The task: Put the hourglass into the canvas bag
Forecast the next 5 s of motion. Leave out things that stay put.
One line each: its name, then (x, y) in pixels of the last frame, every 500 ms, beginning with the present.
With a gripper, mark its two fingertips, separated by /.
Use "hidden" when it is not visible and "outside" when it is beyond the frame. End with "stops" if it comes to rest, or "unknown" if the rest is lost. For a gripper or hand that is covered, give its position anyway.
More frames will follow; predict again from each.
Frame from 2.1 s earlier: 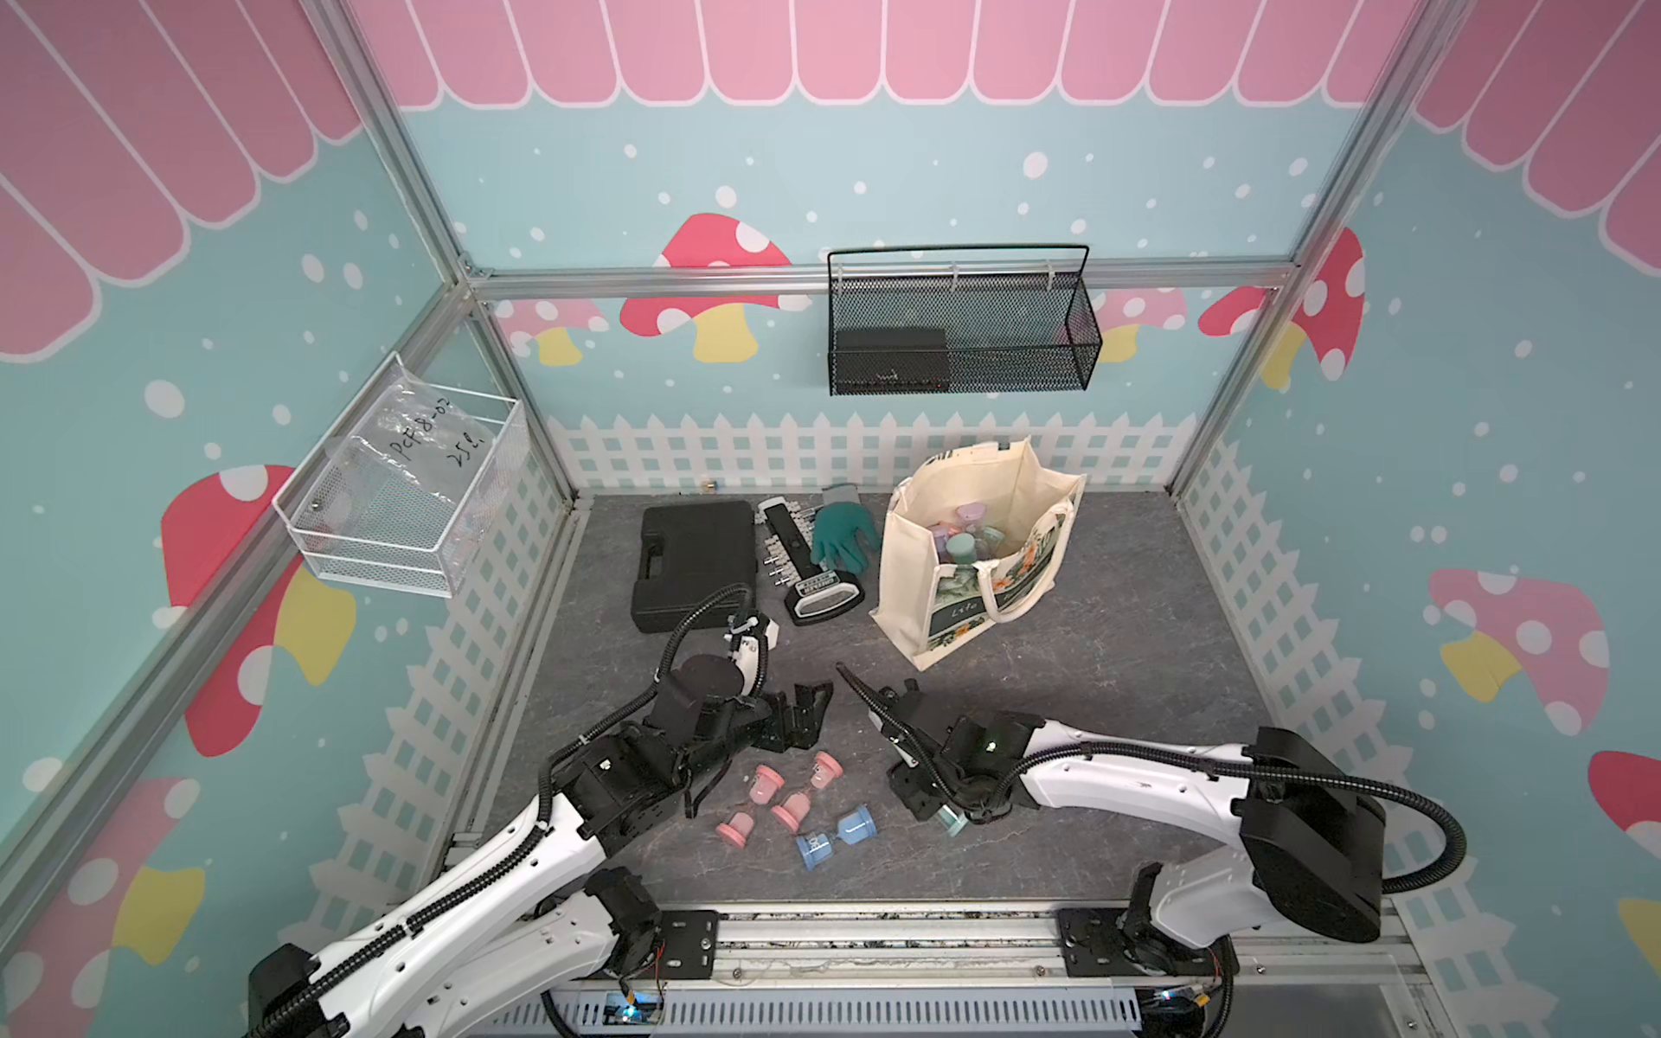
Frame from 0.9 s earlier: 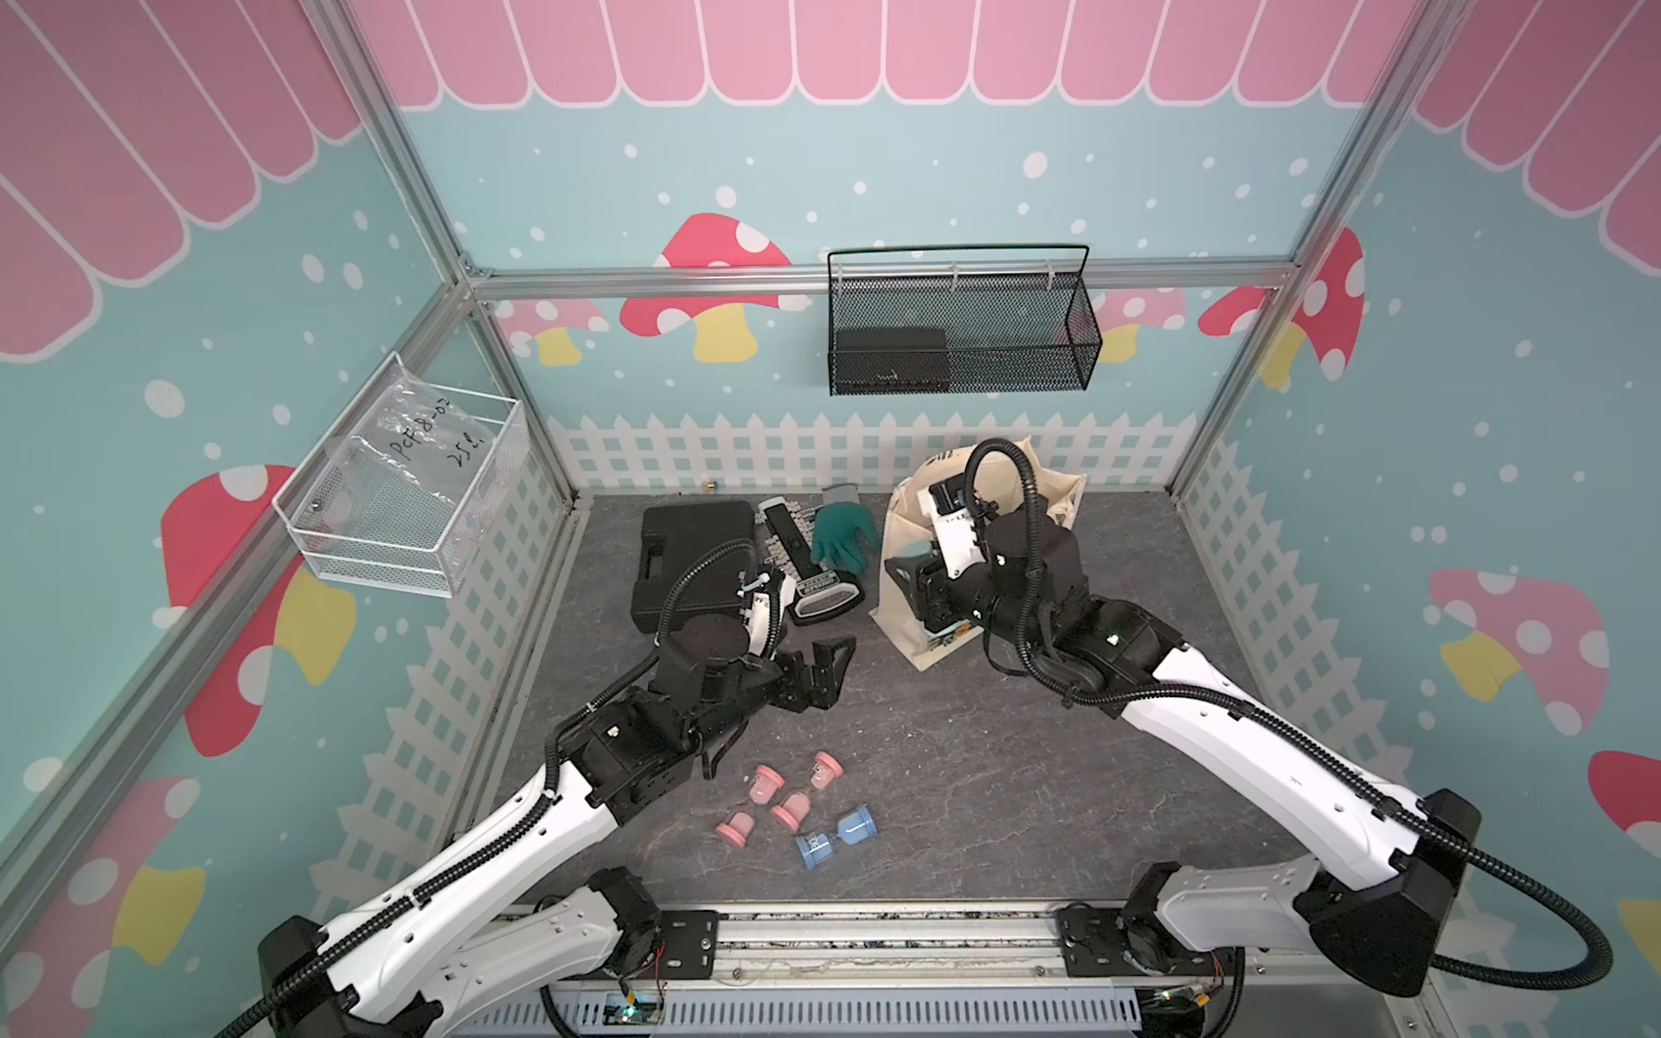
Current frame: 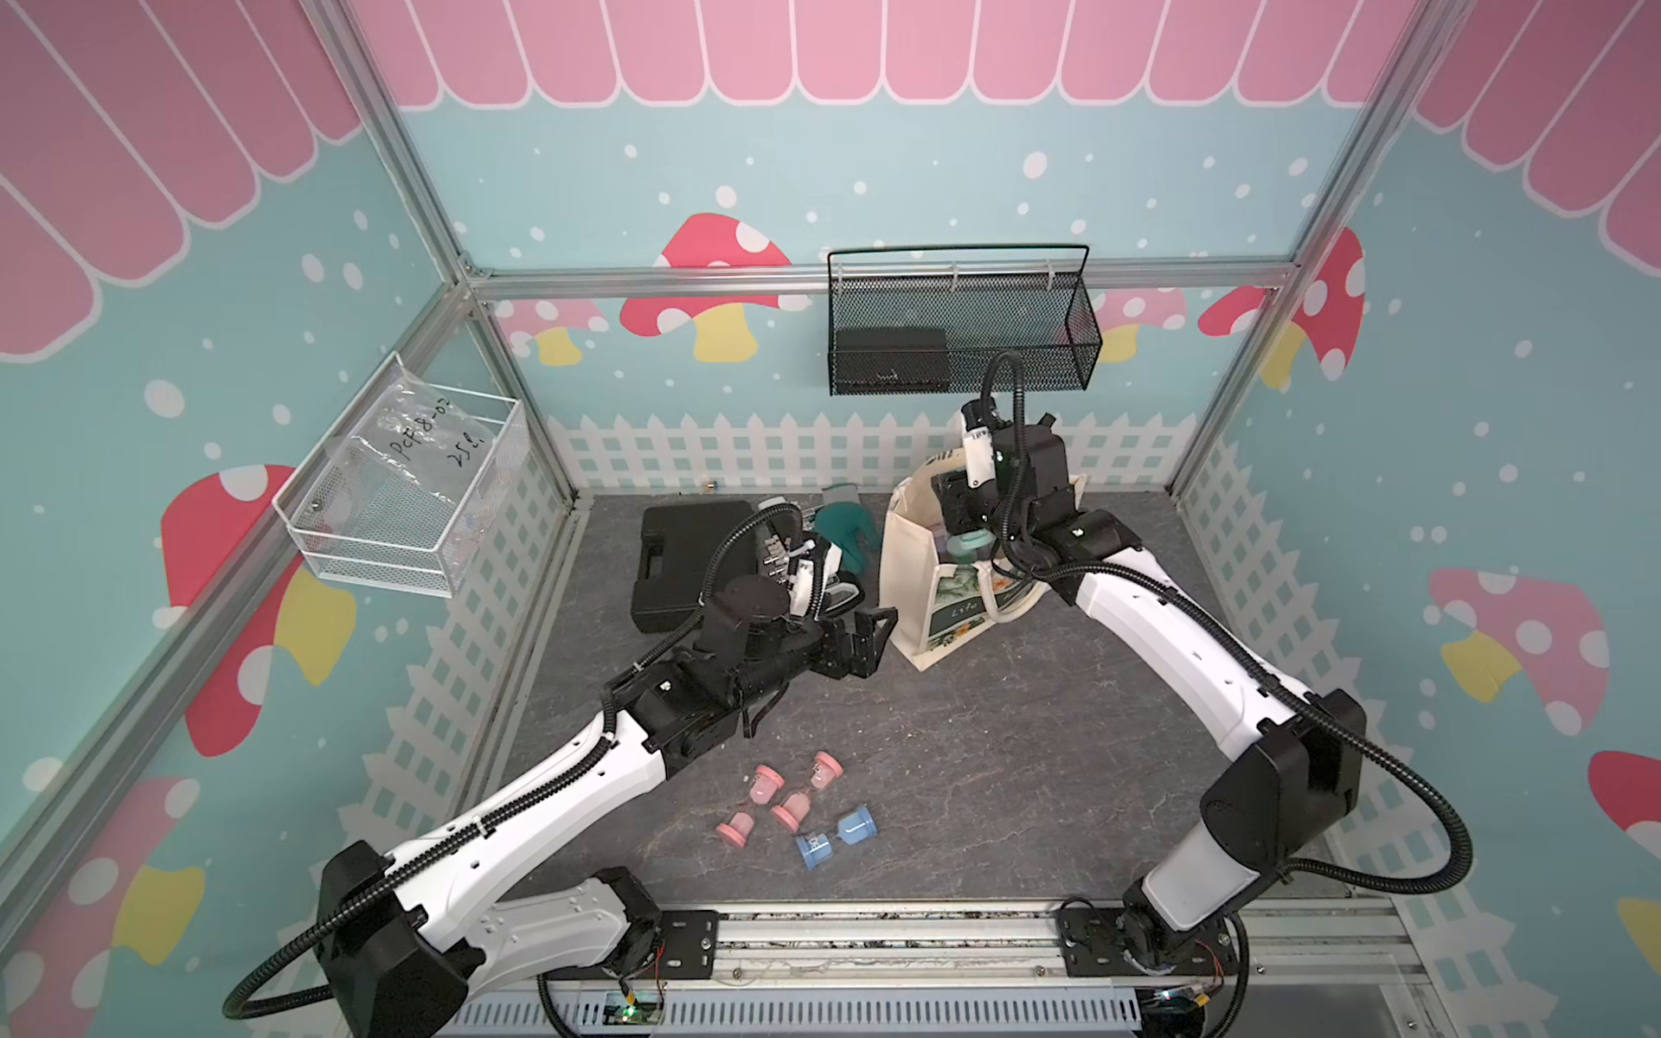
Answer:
robot's left gripper: (831, 595)/(895, 618) (841, 590)/(904, 613) (840, 588)/(904, 611) (840, 587)/(903, 610) (820, 583)/(886, 604) (776, 614)/(845, 632) (744, 651)/(814, 662) (724, 671)/(794, 677) stops
robot's right gripper: (936, 480)/(965, 473) (946, 511)/(973, 506) (943, 521)/(969, 516) (940, 502)/(979, 494) (934, 501)/(978, 487) (863, 627)/(899, 591) (846, 753)/(872, 707) (843, 833)/(863, 781) (836, 847)/(854, 796) stops

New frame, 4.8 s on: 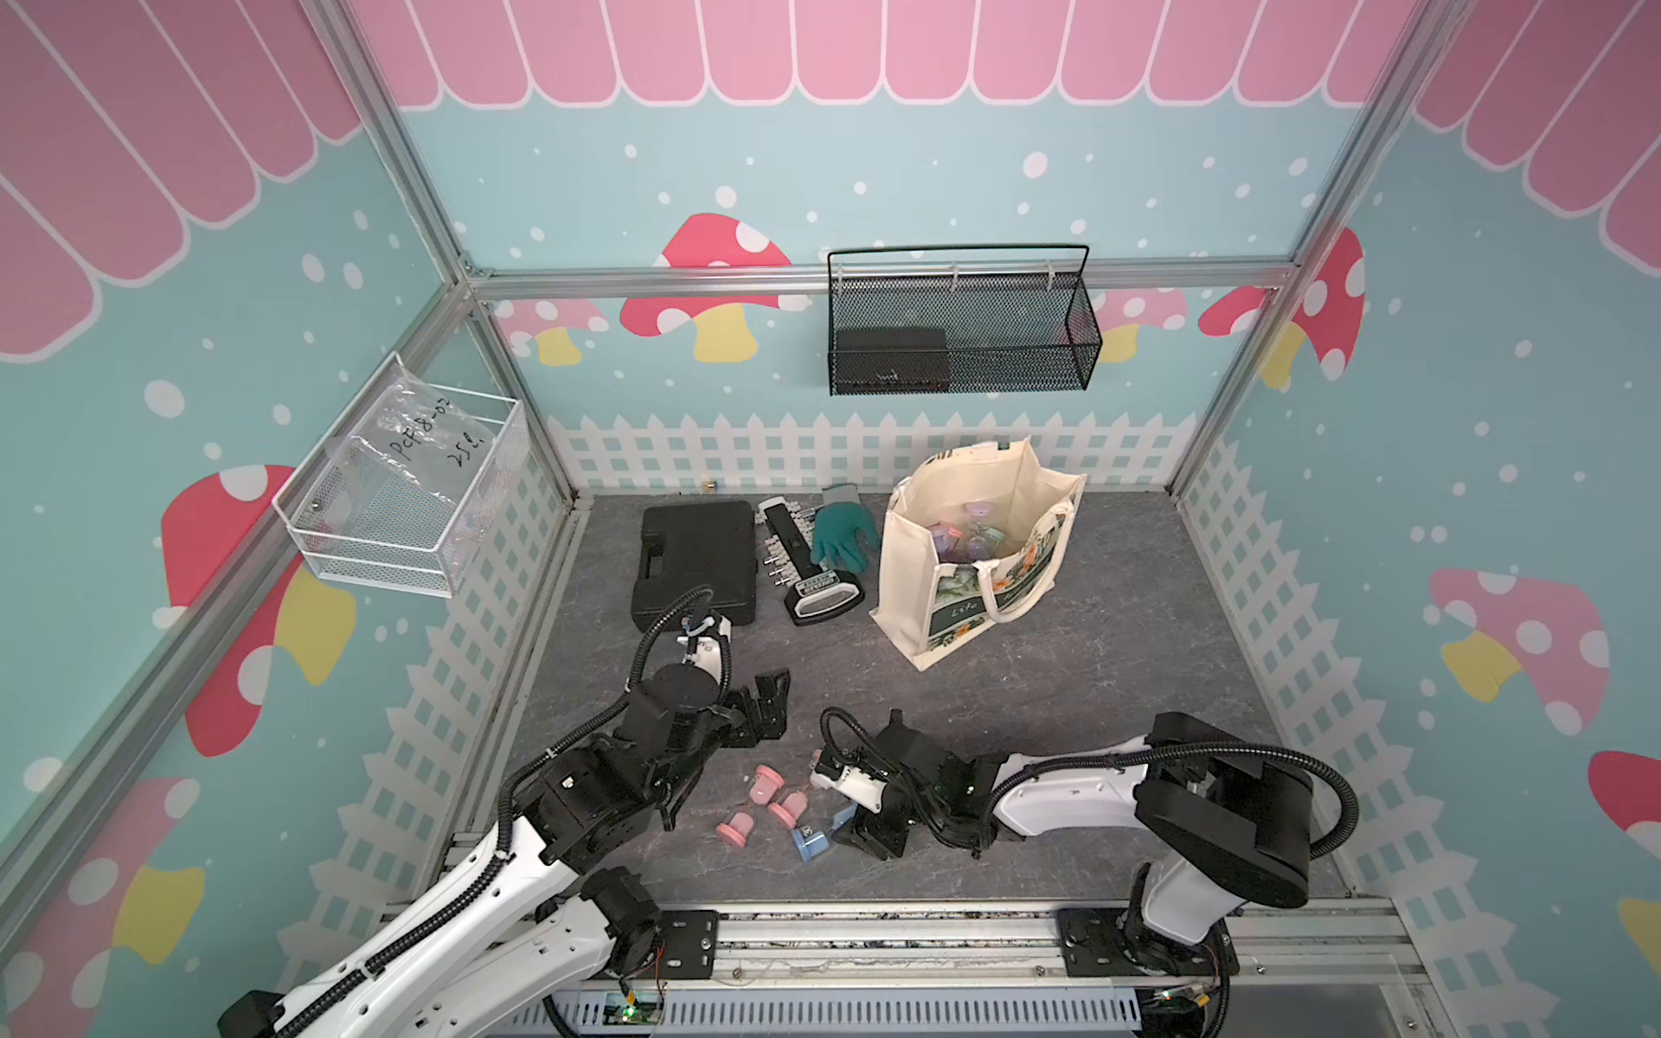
blue hourglass: (828, 830) (840, 798) (852, 766) (872, 685) (898, 573) (939, 518) (954, 513) (950, 519) hidden (973, 537) (973, 535)
robot's left gripper: (717, 674)/(788, 677) (717, 674)/(788, 677) (723, 664)/(794, 669) (744, 637)/(815, 647) (775, 598)/(845, 613) (810, 580)/(877, 599) (834, 580)/(899, 600) (838, 579)/(902, 598) (837, 579)/(902, 598) (817, 573)/(883, 590) (757, 606)/(825, 616)
robot's right gripper: (835, 838)/(849, 800) (846, 835)/(860, 800) (855, 799)/(872, 765) (867, 690)/(889, 663) (901, 587)/(929, 568) (949, 519)/(983, 508) (958, 510)/(991, 501) (954, 525)/(988, 514) (946, 519)/(990, 504) (937, 496)/(985, 476) (864, 584)/(905, 545)

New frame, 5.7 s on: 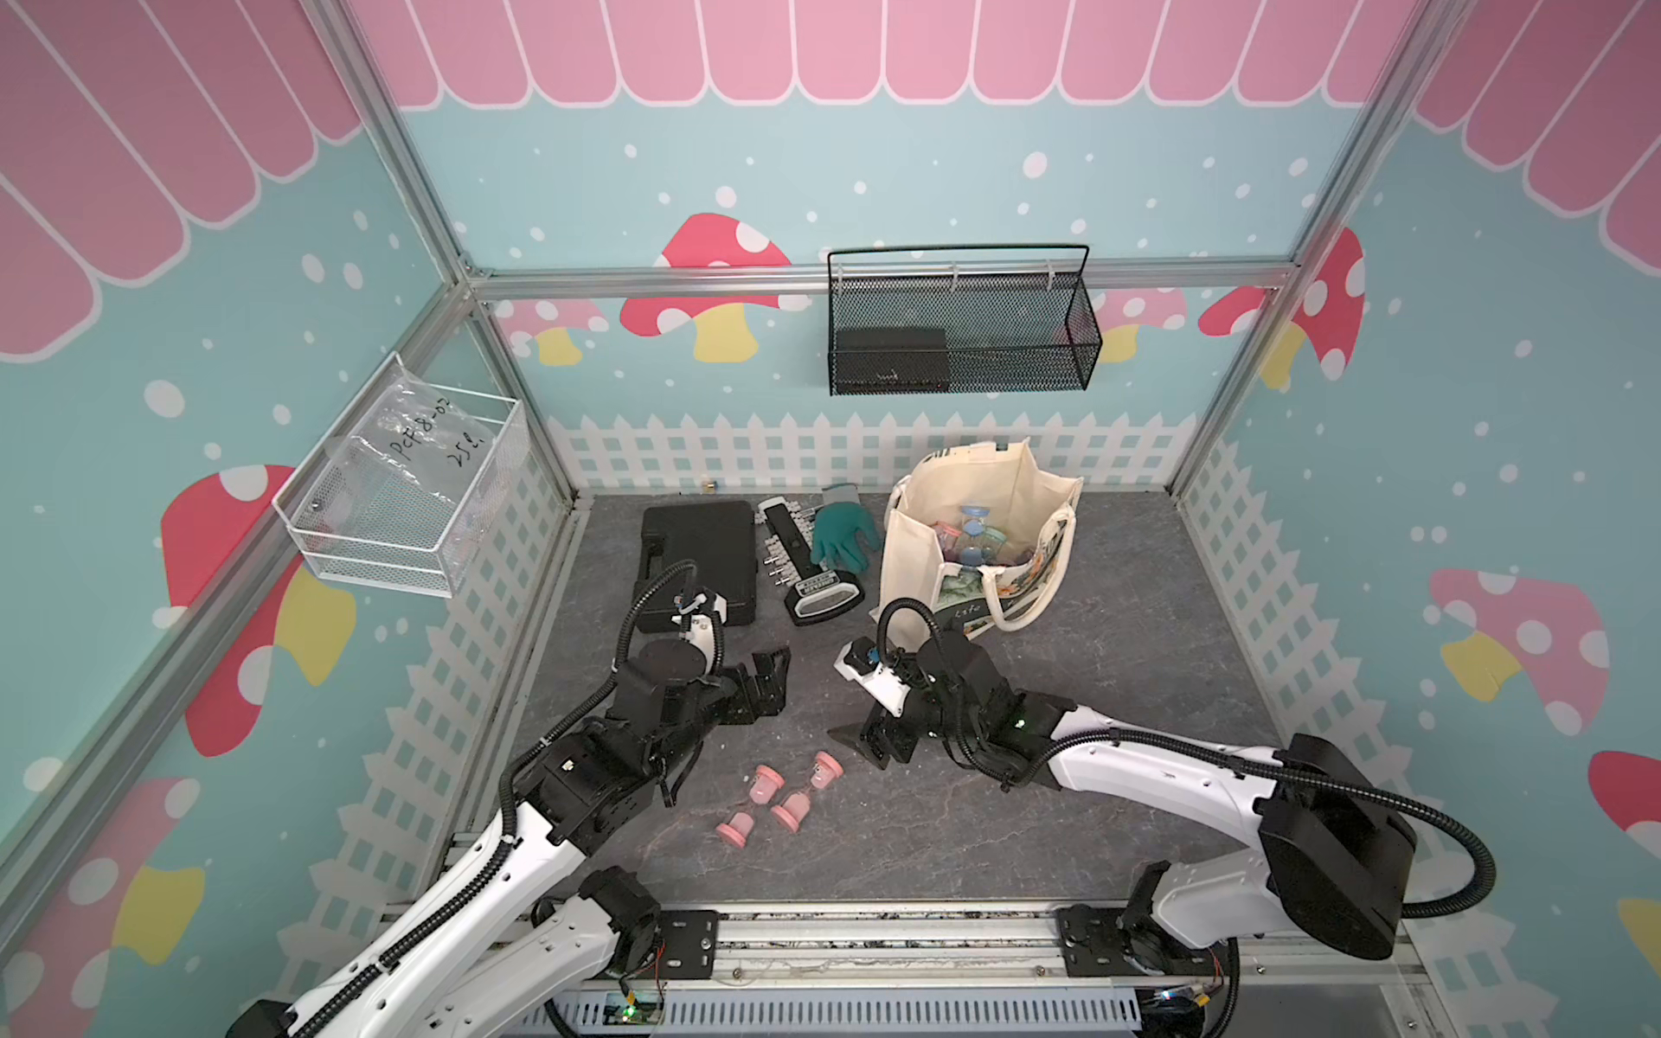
pink hourglass: (807, 789) (807, 789) (807, 789) (797, 789) (786, 791) (786, 791) (784, 794) (784, 794) (793, 789) (816, 743) (856, 652)
robot's left gripper: (719, 652)/(788, 654) (707, 665)/(776, 663) (695, 673)/(765, 670) (692, 676)/(762, 673) (691, 676)/(761, 673) (689, 675)/(759, 672) (685, 675)/(756, 672) (685, 675)/(755, 672) (685, 675)/(756, 672) (686, 664)/(758, 663) (699, 630)/(772, 633)
robot's right gripper: (830, 731)/(857, 681) (818, 768)/(839, 715) (809, 797)/(823, 742) (802, 802)/(811, 749) (795, 807)/(801, 755) (792, 808)/(796, 752) (788, 807)/(787, 759) (789, 803)/(789, 767) (799, 800)/(799, 765) (815, 763)/(818, 738) (846, 657)/(855, 636)

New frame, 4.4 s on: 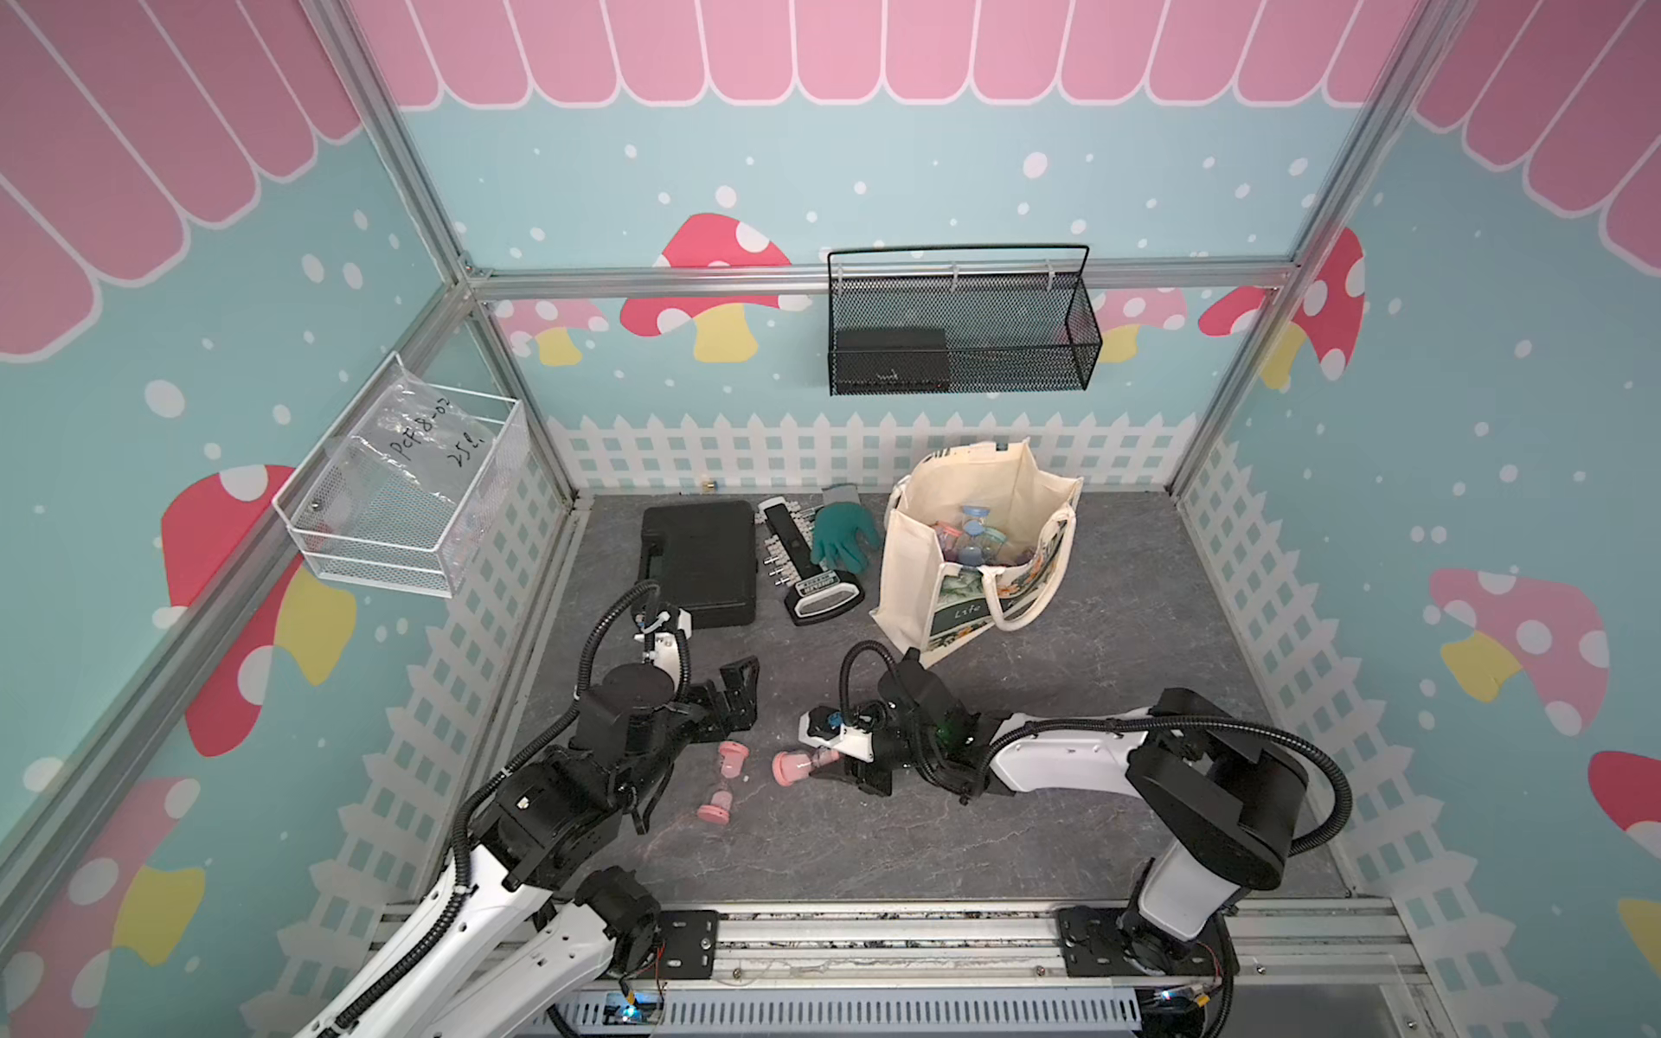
pink hourglass: (810, 760) (841, 675) (917, 560) (968, 499) (967, 518) hidden hidden hidden hidden (1010, 555) (1010, 555)
robot's left gripper: (685, 667)/(757, 665) (692, 639)/(766, 641) (734, 605)/(805, 613) (777, 589)/(843, 603) (812, 591)/(875, 606) (819, 589)/(881, 604) (806, 581)/(870, 595) (773, 585)/(840, 597) (700, 620)/(774, 621) (647, 658)/(724, 649) (620, 682)/(698, 668)
robot's right gripper: (812, 772)/(814, 747) (838, 689)/(846, 667) (903, 542)/(919, 527) (970, 496)/(991, 488) (958, 516)/(978, 509) (952, 534)/(977, 525) (948, 524)/(989, 511) (927, 502)/(974, 483) (819, 596)/(864, 573) (751, 710)/(798, 687) (713, 770)/(759, 751)

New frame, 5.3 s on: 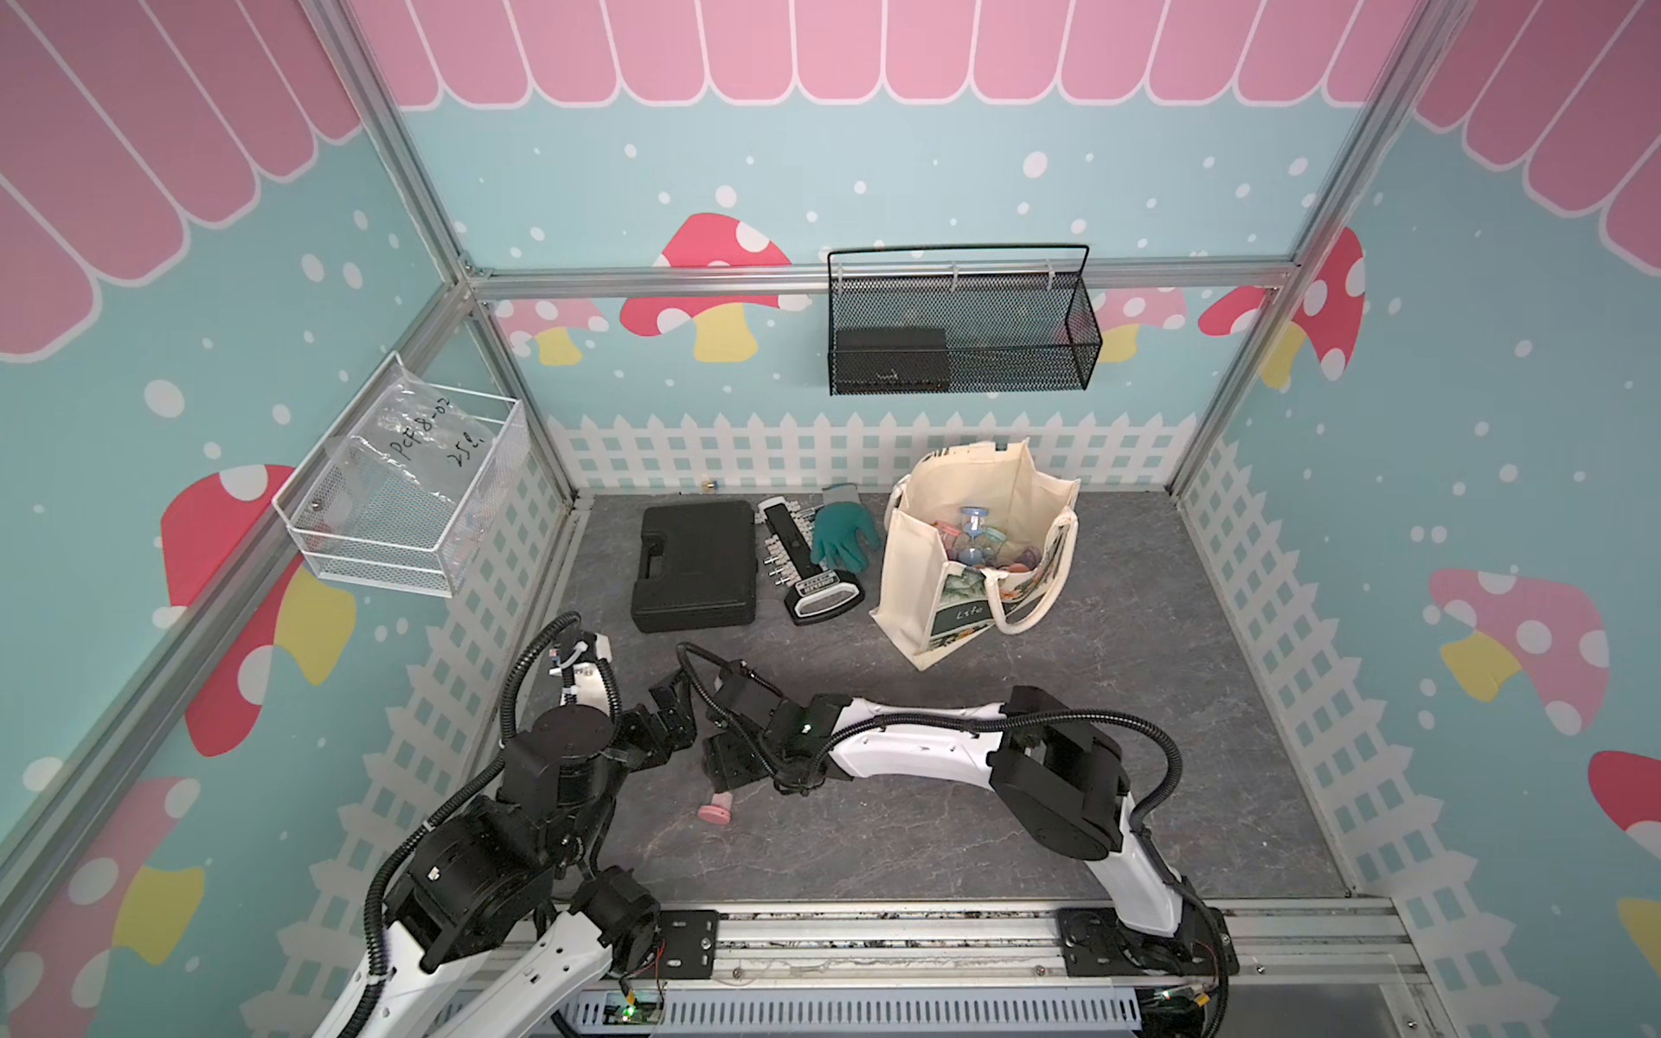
pink hourglass: (724, 784) (727, 784) (729, 784) (732, 784) (745, 771) (817, 668) (889, 565) (931, 548) (967, 552) (1002, 555) (1007, 559)
robot's left gripper: (610, 692)/(688, 677) (601, 697)/(681, 680) (604, 697)/(683, 681) (606, 697)/(684, 681) (605, 690)/(684, 675) (607, 664)/(686, 654) (681, 628)/(755, 627) (734, 605)/(803, 610) (782, 604)/(849, 615) (783, 606)/(850, 617) (764, 600)/(833, 611)
robot's right gripper: (705, 765)/(750, 750) (713, 759)/(753, 745) (723, 767)/(763, 752) (728, 768)/(761, 754) (738, 751)/(771, 739) (792, 666)/(825, 660) (875, 536)/(910, 535) (994, 473)/(1029, 481) (987, 506)/(1019, 513) (979, 516)/(1015, 522) (977, 502)/(1025, 511)

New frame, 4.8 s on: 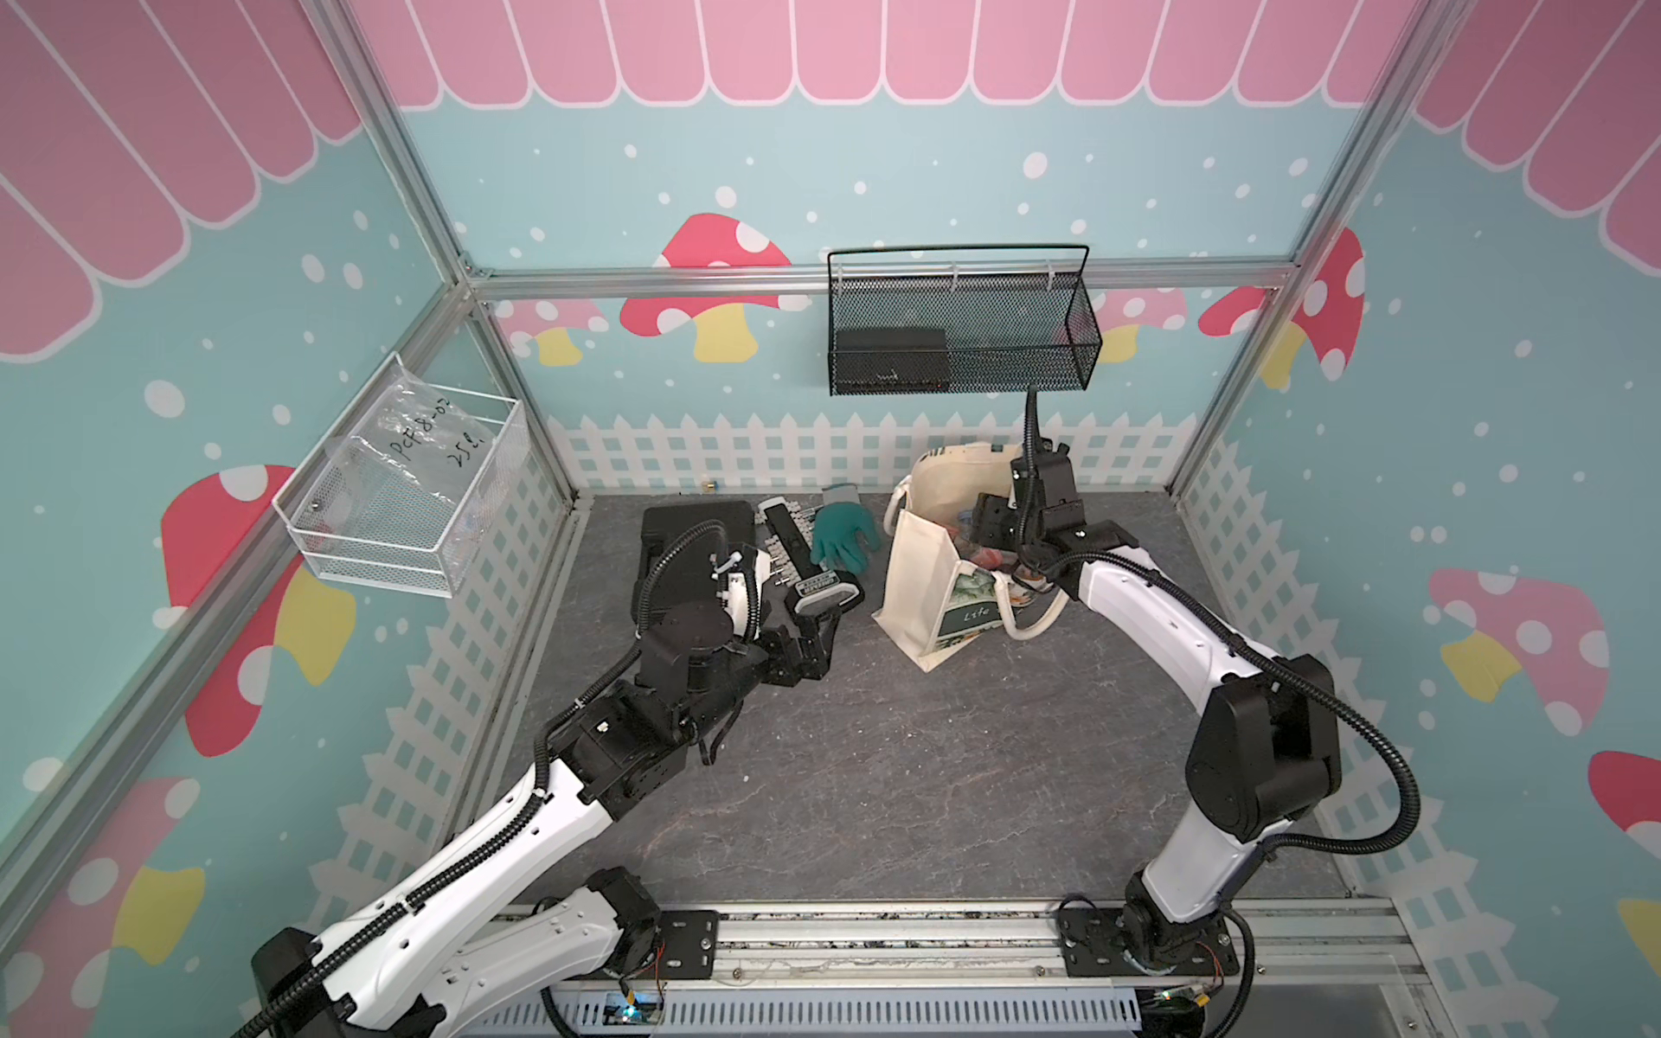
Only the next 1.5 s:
robot's left gripper: (771, 602)/(839, 612) (730, 591)/(803, 595) (587, 627)/(661, 602) (610, 647)/(677, 635)
robot's right gripper: (977, 511)/(1020, 519) (1017, 468)/(1083, 480) (1142, 621)/(1215, 655) (1099, 636)/(1168, 650)

